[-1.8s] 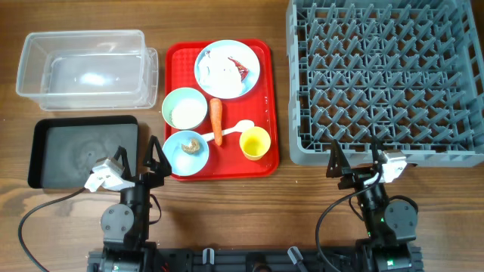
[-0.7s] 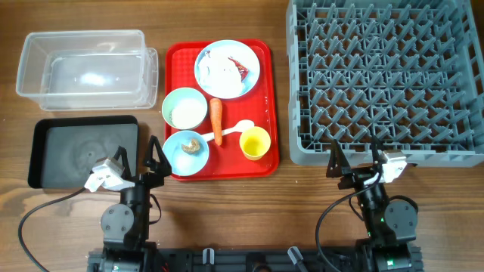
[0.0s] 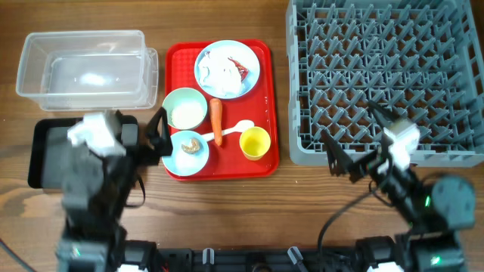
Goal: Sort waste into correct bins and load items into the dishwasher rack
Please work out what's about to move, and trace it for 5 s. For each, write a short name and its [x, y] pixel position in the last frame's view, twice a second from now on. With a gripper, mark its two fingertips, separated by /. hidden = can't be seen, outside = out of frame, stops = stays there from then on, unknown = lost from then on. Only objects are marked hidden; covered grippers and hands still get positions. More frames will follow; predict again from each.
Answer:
crumpled white napkin: [221, 73] [221, 73] [223, 76] [223, 77] [165, 77] [107, 78] [84, 78] stops
red wrapper: [238, 69] [238, 69] [239, 70] [234, 73] hidden hidden hidden [76, 64] stops
white rice: [188, 114] [188, 114] [188, 114] [188, 114] [188, 114] [188, 114] hidden hidden hidden hidden [175, 111]
robot's left gripper: [123, 112]/[163, 108] [165, 67]/[199, 57] [202, 66]/[234, 57] [222, 71]/[222, 71] [99, 22]/[99, 22] [75, 53]/[102, 27] [178, 100]/[207, 96] [190, 120]/[207, 118] [199, 116]/[206, 116] [204, 107]/[204, 107] [201, 106]/[201, 106]
robot's right gripper: [322, 129]/[366, 100] [307, 112]/[341, 94] [306, 120]/[339, 106] [304, 120]/[337, 108] [304, 118]/[337, 106] [304, 113]/[337, 103] stops

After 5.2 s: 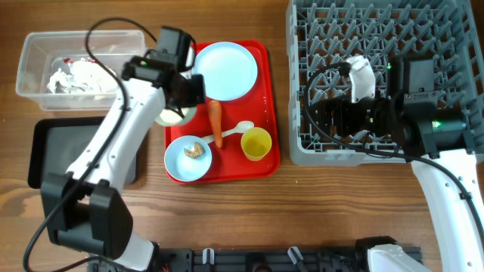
green bowl: [175, 105] [117, 122] [81, 133] [79, 120] [83, 123] [130, 118] [187, 110] stops
blue bowl: [188, 158] [188, 158] [188, 158] [188, 158] [188, 158] [188, 158] [188, 158] [188, 158] [179, 151] [124, 122] [92, 128]
brown food scrap: [194, 150] [194, 150] [194, 150] [194, 150] [194, 150] [194, 150] [194, 150] [194, 150] hidden [119, 131] [94, 169]
white rice: [175, 111] [112, 130] [75, 157] [84, 158] stops
robot's left gripper: [194, 98]/[194, 98] [102, 102]/[102, 102] [75, 122]/[75, 122] [67, 112]/[67, 112] [68, 114]/[68, 114] [173, 67]/[173, 67] [201, 104]/[208, 103] [197, 129]/[220, 127] [214, 162]/[214, 162] [134, 110]/[134, 110] [91, 127]/[91, 127]
robot's right gripper: [304, 112]/[337, 102] [304, 113]/[337, 102] [304, 115]/[337, 105] [304, 115]/[337, 106] [305, 117]/[337, 109] [304, 116]/[337, 109] [306, 116]/[339, 108] stops

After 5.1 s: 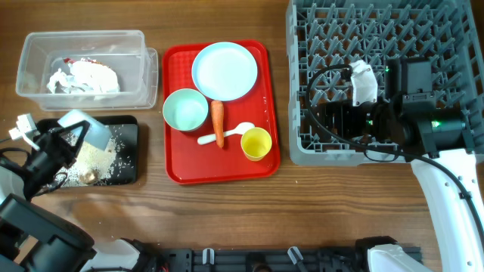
blue bowl: [85, 129] [148, 138] [191, 156] stops
light blue plate: [225, 71] [225, 71] [225, 71] [225, 71] [225, 71] [224, 70] [228, 69] [231, 69] stops
carrot: [218, 123] [218, 123] hidden [218, 123] [218, 123] [219, 122] [179, 131] [139, 141] [98, 150] [100, 155] [102, 161]
robot's left gripper: [87, 123]/[87, 123] [167, 130]/[167, 130] [217, 155]/[217, 155] [221, 130]/[245, 126] [220, 116]/[244, 116] [215, 118]/[236, 115] [212, 125]/[232, 122] [223, 117]/[226, 116] [93, 154]/[95, 150] [95, 169]/[98, 149] [68, 144]/[83, 104]
robot's right gripper: [307, 117]/[341, 110] [307, 115]/[341, 109] [307, 114]/[341, 108] [307, 111]/[341, 105] [306, 108]/[340, 102] [305, 109]/[338, 105] [305, 110]/[338, 106] [305, 111]/[338, 107] [305, 110]/[338, 106] [305, 109]/[338, 106] [249, 83]/[279, 62]

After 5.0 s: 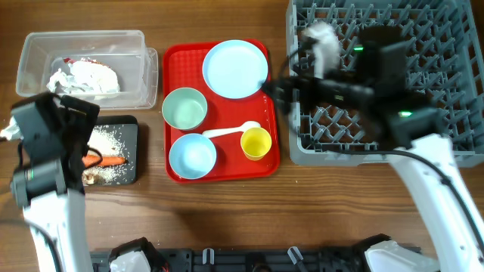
green bowl: [185, 109] [185, 109] [188, 109] [225, 52] [354, 5] [339, 9] [338, 8] [331, 14] [321, 23] [311, 31] [310, 32]
robot's left gripper: [70, 144]/[84, 105] [96, 129]/[125, 104] [102, 131]/[130, 107] stops
robot's right gripper: [260, 86]/[289, 66] [185, 99]/[216, 92] [202, 106]/[207, 106] [240, 63]/[240, 63] outside [345, 5]/[345, 5] [348, 5]/[348, 5] [319, 20]/[328, 17] [255, 53]/[286, 31] [199, 145]/[221, 135] [210, 147]/[215, 147]

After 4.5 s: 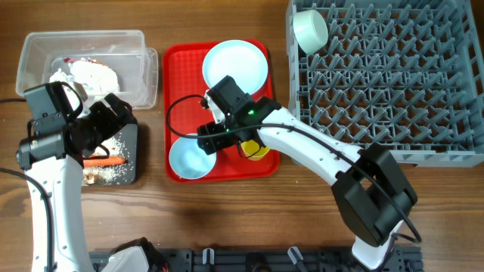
blue bowl: [192, 156] [193, 151] [217, 123] [309, 53] [349, 57] hidden [338, 44] [340, 64] [327, 70] [317, 78] hidden
robot's right gripper: [199, 145]/[221, 137] [212, 148]/[215, 148] [206, 127]/[206, 127] [373, 46]/[373, 46] [373, 57]/[373, 57] [360, 46]/[361, 46] [349, 25]/[350, 25] [350, 48]/[351, 47] [307, 69]/[321, 43] [260, 75]/[283, 47] [206, 63]/[245, 56]

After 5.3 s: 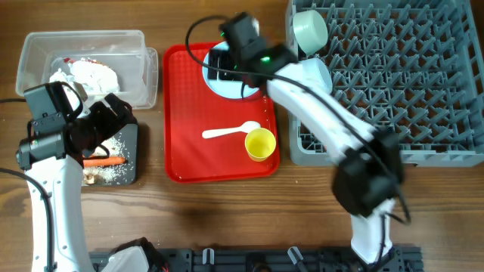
light blue plate: [235, 69] [235, 69] [235, 69] [224, 79] [214, 89] [203, 100] [217, 65] [225, 45] hidden hidden [348, 53]
robot's right gripper: [213, 69]/[249, 72] [225, 83]/[246, 89] [231, 94]/[250, 100] [237, 98]/[245, 100] [234, 98]/[238, 99] [232, 101]/[236, 102] [234, 96]/[234, 96] outside [411, 3]/[411, 3] [383, 25]/[383, 25] [353, 34]/[395, 27]

